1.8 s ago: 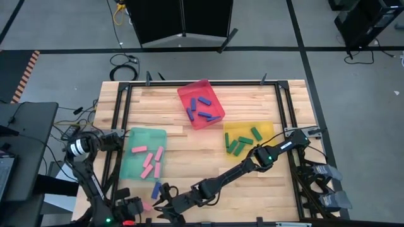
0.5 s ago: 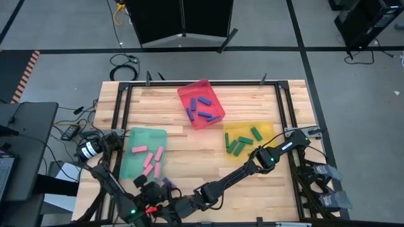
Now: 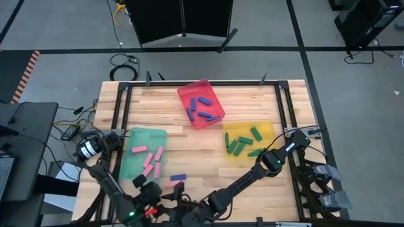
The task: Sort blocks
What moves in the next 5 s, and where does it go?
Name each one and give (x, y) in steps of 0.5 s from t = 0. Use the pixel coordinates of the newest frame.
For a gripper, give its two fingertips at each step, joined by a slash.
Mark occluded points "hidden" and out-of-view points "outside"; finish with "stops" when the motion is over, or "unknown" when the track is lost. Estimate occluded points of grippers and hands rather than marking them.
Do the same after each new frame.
blue block: (178, 177) (178, 177) (178, 177) (178, 177) (178, 177) (177, 172) (176, 172) (177, 170) (177, 169) (183, 152) (196, 111)
robot's left gripper: (159, 185)/(162, 190) (158, 190)/(160, 196) (159, 190)/(161, 195) (163, 186)/(166, 191) (167, 185)/(170, 190) (168, 184)/(171, 190) (168, 184)/(171, 189) (168, 184)/(171, 189) (170, 184)/(173, 189) (175, 182)/(178, 188) (180, 169)/(181, 175)
robot's right gripper: (160, 208)/(160, 196) (176, 191)/(176, 181) (179, 184)/(178, 174) (185, 184)/(185, 174) (183, 187)/(182, 176) (181, 182)/(181, 170) (179, 178)/(178, 167) (181, 176)/(181, 165) (181, 172)/(181, 167) (188, 158)/(188, 154) (202, 110)/(204, 105)

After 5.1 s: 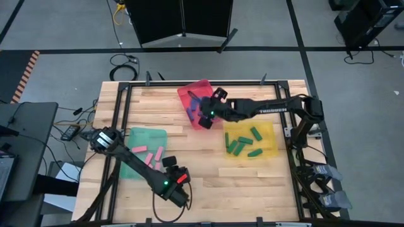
blue block: (199, 103) hidden (207, 108) stops
robot's left gripper: (179, 169)/(181, 176) (179, 175)/(180, 184) (180, 173)/(180, 183) (181, 175)/(181, 180) (164, 149)/(165, 154) (147, 147)/(152, 157) (151, 142)/(153, 147) (157, 146)/(157, 146) (162, 139)/(162, 139) (155, 139)/(155, 139) (155, 147)/(155, 148)
robot's right gripper: (202, 107)/(205, 103) (198, 107)/(205, 96) (199, 112)/(204, 101) (199, 116)/(204, 104) (211, 123)/(216, 109) (223, 141)/(227, 125) (252, 147)/(255, 139) (257, 141)/(257, 141) (249, 139)/(249, 139) (256, 137)/(256, 137) (256, 143)/(256, 142)

